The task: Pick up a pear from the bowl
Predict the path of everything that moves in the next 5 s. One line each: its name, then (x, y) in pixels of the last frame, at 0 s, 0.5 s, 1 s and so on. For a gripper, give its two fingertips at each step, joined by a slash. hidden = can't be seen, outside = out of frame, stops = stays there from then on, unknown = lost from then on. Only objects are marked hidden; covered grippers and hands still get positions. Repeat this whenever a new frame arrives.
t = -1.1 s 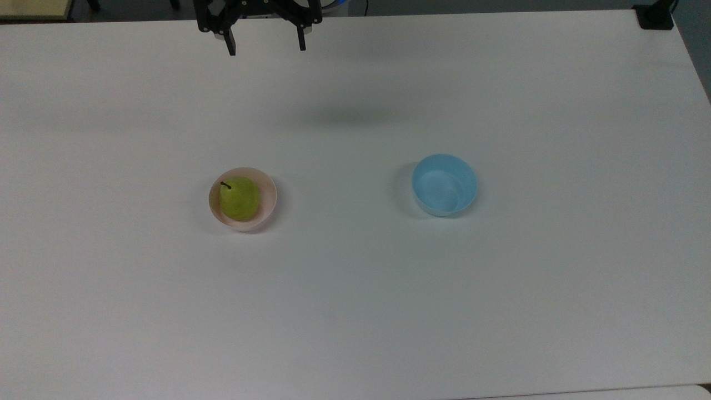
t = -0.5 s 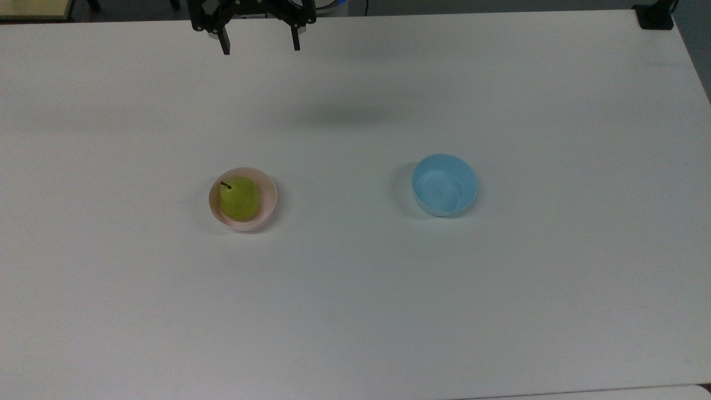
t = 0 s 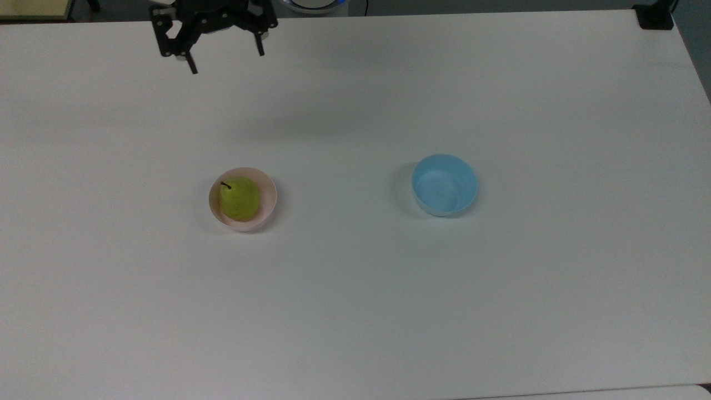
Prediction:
green pear: (240, 198) (240, 198) (240, 198) (240, 198) (240, 198) (241, 198) (243, 199) (241, 198) (233, 173) (225, 109) (211, 93)
gripper: (195, 70)/(255, 54) (169, 133)/(227, 117) (174, 169)/(230, 156) (190, 187)/(243, 175) (206, 196)/(255, 183) (220, 207)/(259, 197) (226, 208)/(257, 200) (225, 207)/(256, 200) (214, 181)/(247, 173) (204, 112)/(241, 104) (196, 96)/(234, 88)

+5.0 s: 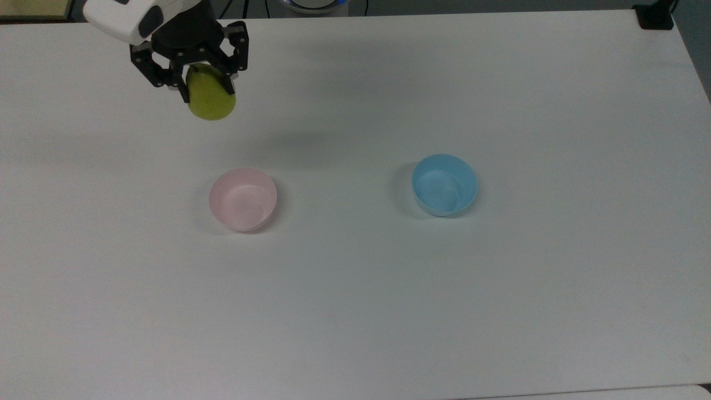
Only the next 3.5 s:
green pear: (210, 92) (142, 108) (81, 119) (84, 139) (96, 153) stops
gripper: (191, 97)/(230, 90) (121, 116)/(159, 109) (65, 128)/(100, 121) (69, 147)/(101, 144) (80, 161)/(111, 158) (69, 158)/(117, 155) (67, 134)/(120, 131) (118, 44)/(180, 41)

